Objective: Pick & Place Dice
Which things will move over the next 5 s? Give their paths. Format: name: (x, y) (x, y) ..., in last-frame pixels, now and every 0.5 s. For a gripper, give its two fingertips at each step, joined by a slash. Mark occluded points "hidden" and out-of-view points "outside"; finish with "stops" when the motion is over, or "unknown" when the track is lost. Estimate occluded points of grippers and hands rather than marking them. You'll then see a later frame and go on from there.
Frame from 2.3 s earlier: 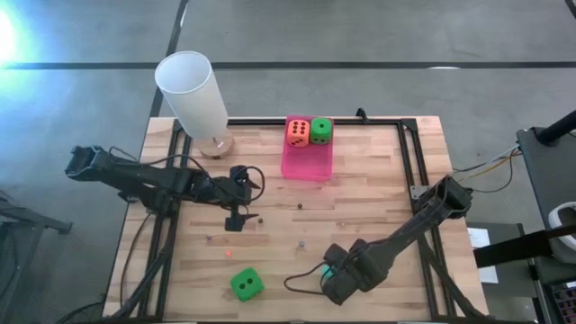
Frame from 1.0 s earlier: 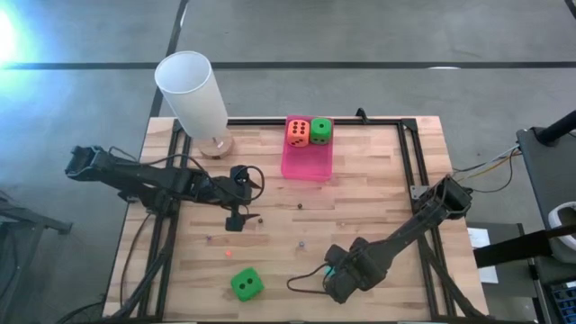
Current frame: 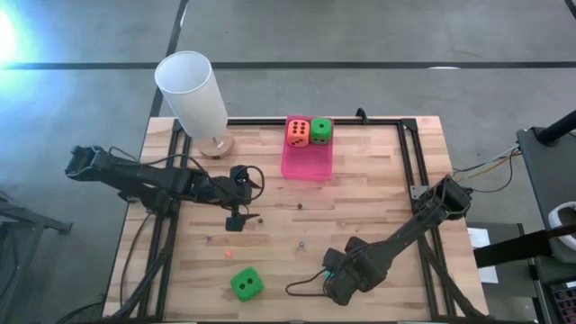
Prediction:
teal die: (336, 270) (333, 267) (327, 251) (322, 200) (322, 154) (323, 127) (318, 123) stops
robot's left gripper: (261, 189)/(260, 214) (261, 189)/(260, 214) (261, 189)/(260, 214) (261, 189)/(260, 214) (262, 181)/(263, 206) (262, 178)/(264, 204) (262, 173)/(267, 198) stops
robot's right gripper: (334, 281)/(344, 258) (334, 278)/(342, 258) (326, 265)/(333, 245) (323, 210)/(333, 191) (320, 160)/(332, 144) (324, 132)/(333, 117) (317, 131)/(321, 115) stops

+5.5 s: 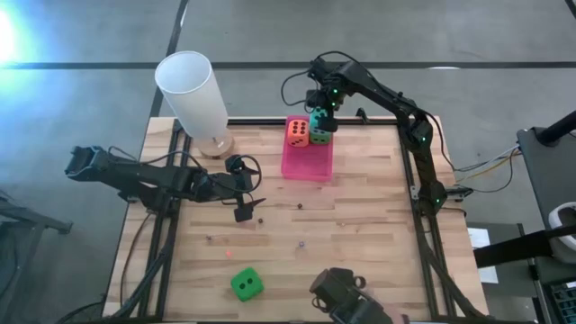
teal die: (320, 121) (319, 120) (317, 119) (315, 118) (317, 117) (319, 120) (320, 133) (320, 145) (319, 150) (318, 155) (317, 156)
robot's right gripper: (320, 128)/(321, 110) (319, 127)/(320, 109) (319, 127)/(320, 109) (315, 124)/(316, 105) (317, 126)/(318, 107) (320, 125)/(321, 106) (325, 136)/(325, 118) (321, 153)/(319, 135) (319, 158)/(318, 140) (318, 160)/(317, 142) (320, 163)/(316, 145)

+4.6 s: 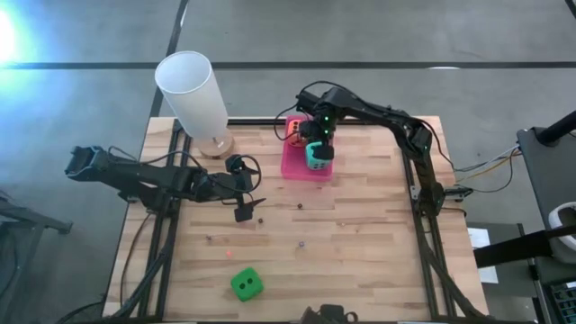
robot's right gripper: (318, 159)/(317, 141) (322, 165)/(318, 147) (323, 167)/(319, 149) (316, 164)/(312, 146) (314, 178)/(308, 161) (312, 175)/(305, 158) (315, 164)/(311, 146) (317, 162)/(313, 143) (320, 166)/(316, 144) (324, 186)/(320, 162) (329, 209)/(326, 183)

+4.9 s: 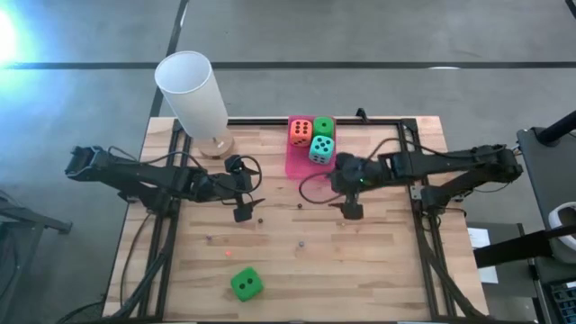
green die: (247, 283) (247, 283) (247, 283) (247, 283) (247, 283) (247, 283) (248, 283) (250, 282) (255, 277) (263, 269) (264, 269)
robot's left gripper: (260, 174)/(265, 198) (262, 182)/(263, 208) (260, 206)/(254, 231) (252, 244)/(240, 269) (247, 260)/(232, 283) (244, 265)/(227, 287) (252, 276)/(233, 296) (256, 271)/(237, 291) (262, 262)/(245, 282) (265, 258)/(249, 279) (264, 274)/(244, 293)
robot's right gripper: (328, 204)/(325, 179) (329, 217)/(325, 191) stops

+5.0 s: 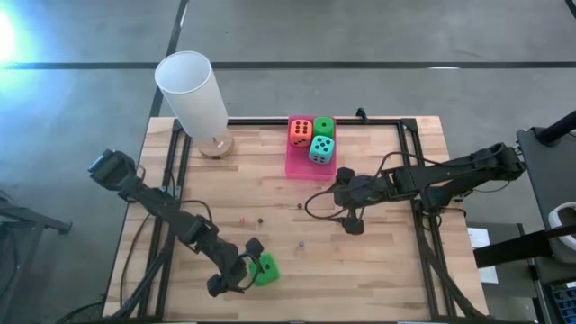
green die: (264, 269) (264, 269) (270, 265) (276, 260) (278, 260) stops
robot's left gripper: (264, 274)/(244, 293) (265, 265)/(247, 285) (268, 257)/(251, 277) (275, 234)/(263, 255) (276, 236)/(266, 261) (283, 246)/(272, 270) stops

